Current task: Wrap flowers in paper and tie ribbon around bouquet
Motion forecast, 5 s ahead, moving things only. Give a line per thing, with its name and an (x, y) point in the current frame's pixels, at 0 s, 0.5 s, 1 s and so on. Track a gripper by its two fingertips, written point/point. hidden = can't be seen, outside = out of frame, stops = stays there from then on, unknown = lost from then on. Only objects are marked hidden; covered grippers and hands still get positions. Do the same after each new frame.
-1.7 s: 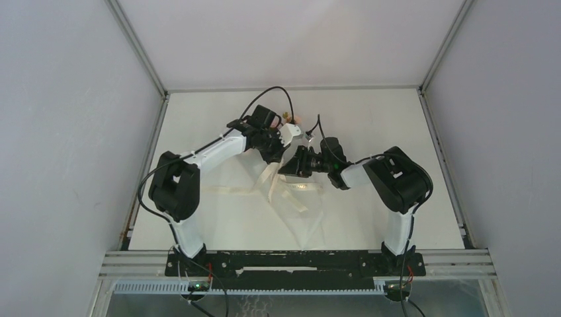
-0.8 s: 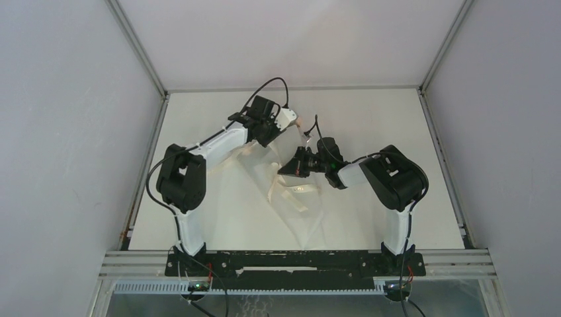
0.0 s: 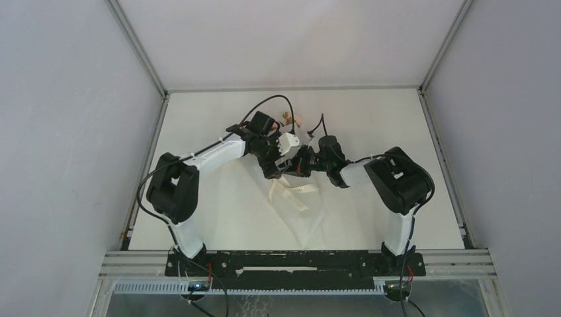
paper-wrapped pink flower bouquet: (284, 173) (284, 173) (283, 172) (280, 172) (278, 171) stops
cream ribbon: (268, 177) (268, 177) (265, 176) (258, 173) (251, 170) (249, 171) (256, 178) stops
robot's left gripper: (274, 158)/(280, 177) (267, 160)/(272, 173) (271, 171)/(271, 171) (264, 161)/(264, 161) (241, 145)/(241, 145) (206, 154)/(206, 154) (223, 173)/(229, 191) (275, 173)/(273, 194) (275, 189)/(275, 189) (280, 184)/(280, 184) (279, 181)/(279, 181)
robot's right gripper: (280, 170)/(280, 170) (281, 171)/(281, 171) (282, 171)/(282, 171) (284, 174)/(284, 174) (287, 178)/(287, 178) (287, 180)/(287, 180) (285, 185)/(285, 185) (286, 186)/(286, 186) (286, 188)/(286, 188) (286, 196)/(288, 197) (295, 193)/(300, 194)

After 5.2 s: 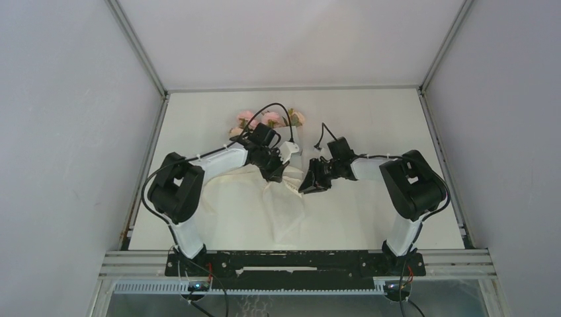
paper-wrapped pink flower bouquet: (275, 169) (277, 167) (277, 167) (276, 167) (277, 168) (279, 168) (280, 166) (279, 160) (279, 157) (278, 152) (278, 151)
cream ribbon: (257, 179) (259, 179) (258, 179) (258, 179) (256, 181) (256, 179) (257, 177) (257, 173) (258, 170) (258, 167) (258, 166)
robot's left gripper: (281, 181)/(281, 181) (283, 181)/(283, 181) (282, 182)/(282, 182) (284, 179)/(284, 179) (280, 178)/(280, 178) (280, 177)/(280, 177) (282, 175)/(282, 175) (284, 166)/(284, 166) (286, 165)/(286, 165) (282, 157)/(282, 157) (283, 157)/(283, 157)
robot's right gripper: (300, 190)/(303, 191) (303, 165)/(309, 166) (288, 163)/(295, 163) (287, 190)/(287, 190) (288, 192)/(289, 192) (301, 184)/(303, 184) (298, 190)/(299, 190) (288, 182)/(291, 182) (296, 170)/(299, 173) (300, 164)/(304, 165) (302, 146)/(310, 149)

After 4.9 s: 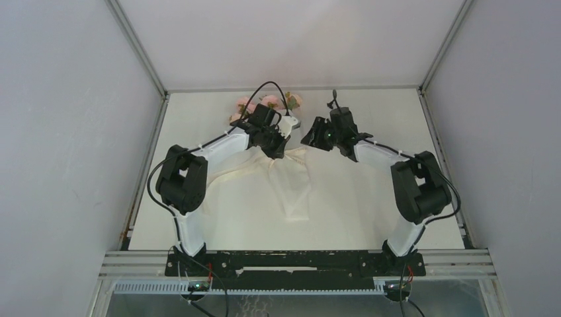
paper-wrapped pink flower bouquet: (278, 151) (278, 151) (283, 161) (288, 171) (292, 175) stops
cream ribbon: (258, 166) (256, 166) (258, 173) (260, 181) stops
robot's left gripper: (283, 156)/(283, 156) (284, 159)/(284, 159) (287, 167)/(287, 167) (287, 176)/(287, 176) (290, 177)/(290, 177) (289, 178)/(289, 178) (289, 178)/(289, 178) stops
robot's right gripper: (302, 142)/(310, 144) (297, 158)/(297, 158) (290, 163)/(290, 163) (289, 206)/(289, 206) (302, 199)/(302, 199) (306, 172)/(310, 172) (284, 155)/(296, 152) (291, 187)/(291, 187) (288, 204)/(289, 204) (299, 185)/(305, 186) (309, 177)/(315, 174)

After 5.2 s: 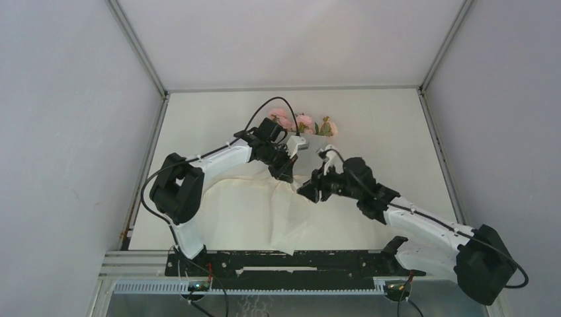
cream ribbon: (260, 183) (260, 183) (259, 182) (259, 183) (261, 183) (262, 181) (263, 185) (270, 188) stops
robot's left gripper: (292, 181)/(292, 181) (293, 182)/(293, 182) (293, 181)/(293, 181) (291, 177)/(291, 177) (289, 180)/(289, 180) (294, 178)/(294, 178) (287, 176)/(287, 176) (285, 173)/(285, 173) stops
robot's right gripper: (298, 189)/(304, 184) (290, 189)/(296, 184) (289, 190)/(295, 187) (293, 198)/(293, 198) (297, 210)/(297, 210) (320, 173)/(320, 173) (306, 224)/(306, 224) (332, 226)/(341, 226) (302, 195)/(306, 194) (308, 218)/(315, 215) (305, 225)/(305, 225)

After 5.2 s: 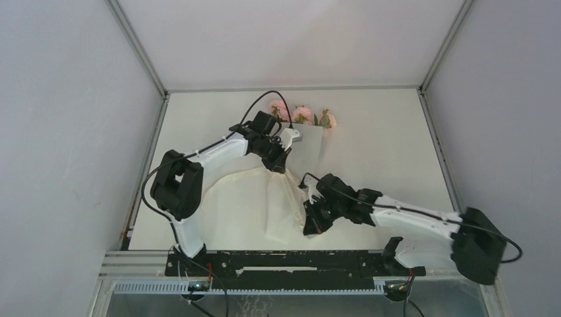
paper-wrapped pink flower bouquet: (293, 165) (293, 165) (293, 165) (293, 165) (293, 165) (274, 158) stops
cream ribbon: (272, 188) (273, 186) (276, 182) (276, 182) (279, 180) (267, 175) (267, 177) (262, 175) (256, 165) (257, 164) (259, 158)
robot's left gripper: (284, 172)/(284, 172) (282, 172)/(284, 175) (232, 156)/(243, 174) (210, 182)/(218, 194) (206, 170)/(206, 170) (201, 111)/(201, 111) (206, 126)/(206, 126) (196, 129)/(196, 129) (232, 132)/(232, 132) (238, 134)/(238, 134) (235, 127)/(235, 127)
robot's right gripper: (304, 233)/(304, 233) (319, 193)/(319, 193) (319, 176)/(319, 176) (317, 175)/(317, 175) (321, 172)/(321, 172) (332, 183)/(332, 183) (317, 185)/(317, 185) (319, 169)/(319, 169) (272, 149)/(272, 149) (268, 150)/(268, 150) (271, 138)/(271, 138)

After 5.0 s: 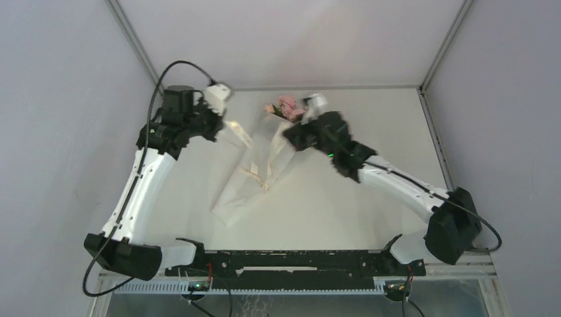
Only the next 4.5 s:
paper-wrapped pink flower bouquet: (271, 158) (291, 160) stops
cream ribbon: (259, 158) (289, 181) (294, 182) (298, 182) (308, 177) (307, 177) (299, 178) (303, 180) (306, 180) (309, 180)
robot's left gripper: (224, 125)/(224, 125) (154, 176)/(154, 176) (157, 180)/(157, 180) (235, 146)/(235, 146) (240, 155)/(240, 155) (234, 160)/(234, 160) (206, 176)/(216, 188) (226, 186)/(236, 201) (261, 177)/(268, 184) (279, 169)/(282, 172)
robot's right gripper: (286, 132)/(286, 132) (412, 179)/(412, 179) (412, 179)/(412, 179) (343, 177)/(363, 185) (275, 201)/(288, 178) (263, 174)/(272, 160) (267, 165)/(267, 165) (268, 164)/(268, 164) (269, 165)/(269, 165) (272, 165)/(272, 165)

